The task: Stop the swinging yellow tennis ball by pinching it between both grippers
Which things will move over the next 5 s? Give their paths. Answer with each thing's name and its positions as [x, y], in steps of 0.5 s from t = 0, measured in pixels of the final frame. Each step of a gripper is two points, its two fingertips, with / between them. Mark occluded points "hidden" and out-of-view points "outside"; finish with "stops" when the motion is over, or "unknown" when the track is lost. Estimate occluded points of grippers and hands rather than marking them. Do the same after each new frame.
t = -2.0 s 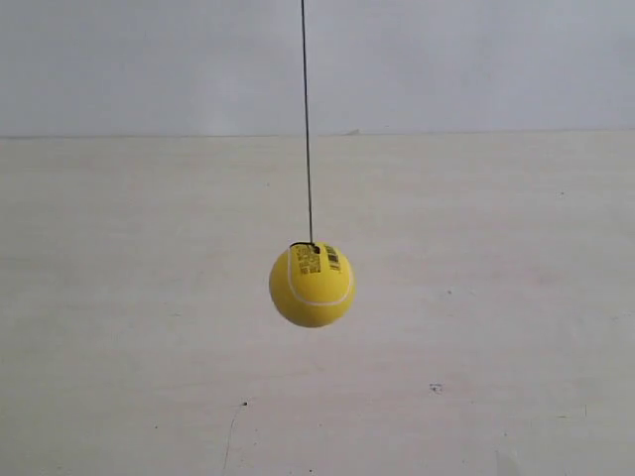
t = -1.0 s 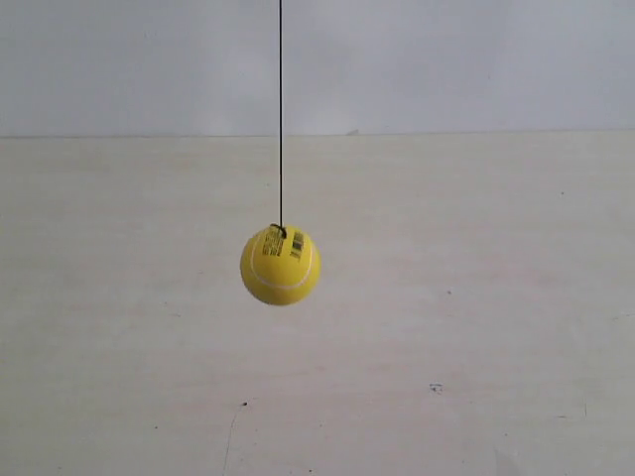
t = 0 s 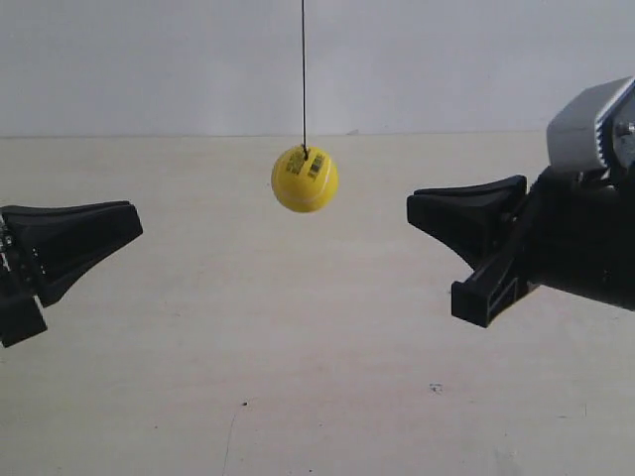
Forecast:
yellow tennis ball: [305, 178] [305, 283] [325, 160] [294, 253] [296, 208] [305, 191] [303, 215] [318, 229] [328, 238] stops
robot's left gripper: [131, 213]/[133, 215] [147, 229]/[150, 231] [209, 227]/[211, 229] [205, 216]/[207, 219] [236, 244]/[238, 247] [245, 232]/[247, 235] [246, 236]/[248, 240] [259, 242]/[261, 246] [294, 254]/[296, 258] [295, 254]/[296, 258] [293, 248]/[294, 252]
robot's right gripper: [413, 204]/[413, 204] [390, 226]/[390, 226] [376, 230]/[376, 230] [379, 224]/[379, 224] [351, 251]/[351, 251] [348, 250]/[348, 250] [360, 247]/[360, 247] [358, 246]/[358, 246] [364, 239]/[364, 239] stops

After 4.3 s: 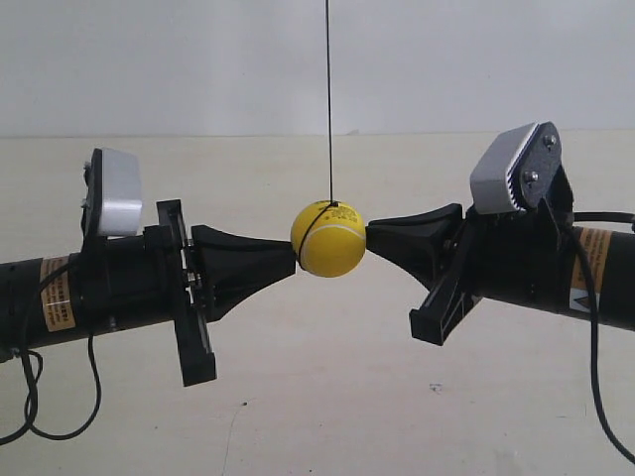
yellow tennis ball: [328, 239] [327, 237] [326, 239] [326, 241] [323, 239] [318, 232] [315, 239] [318, 242] [319, 242] [319, 242] [316, 248]
robot's left gripper: [295, 254]/[296, 258] [294, 253]/[296, 257] [292, 247]/[294, 251] [293, 260]/[295, 264] [278, 248]/[280, 252] [244, 242]/[246, 245] [256, 224]/[258, 227] [282, 228]/[284, 232] stops
robot's right gripper: [365, 240]/[365, 240] [364, 243]/[364, 243] [364, 243]/[364, 243] [362, 240]/[362, 240] [371, 248]/[371, 248] [364, 227]/[364, 227] [353, 230]/[353, 230] [354, 234]/[354, 234] [353, 235]/[353, 235] [353, 235]/[353, 235] [366, 236]/[366, 236]

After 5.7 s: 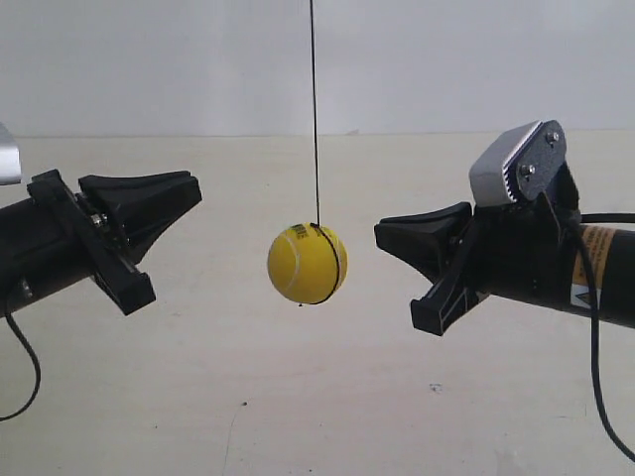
yellow tennis ball: [308, 263] [316, 245] [319, 245] [321, 251] [323, 257] [315, 261] [307, 268] [298, 280] [309, 268] [321, 285] [302, 294]
robot's left gripper: [194, 183]/[197, 185] [150, 171]/[153, 173] [77, 146]/[82, 148] outside outside stops
robot's right gripper: [380, 233]/[380, 233] [420, 181]/[420, 181] [514, 125]/[514, 125] [534, 109]/[534, 109] [546, 115]/[546, 115] outside stops

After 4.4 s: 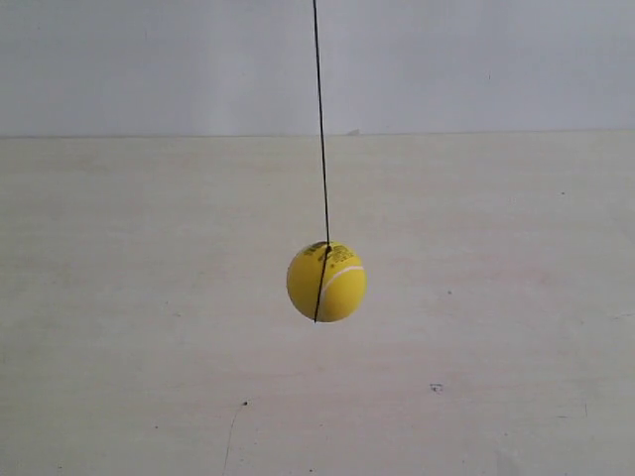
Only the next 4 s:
yellow tennis ball: [326, 282] [299, 297] [315, 285] [315, 305] [317, 293] [309, 309] [313, 315] [312, 316] [306, 317]

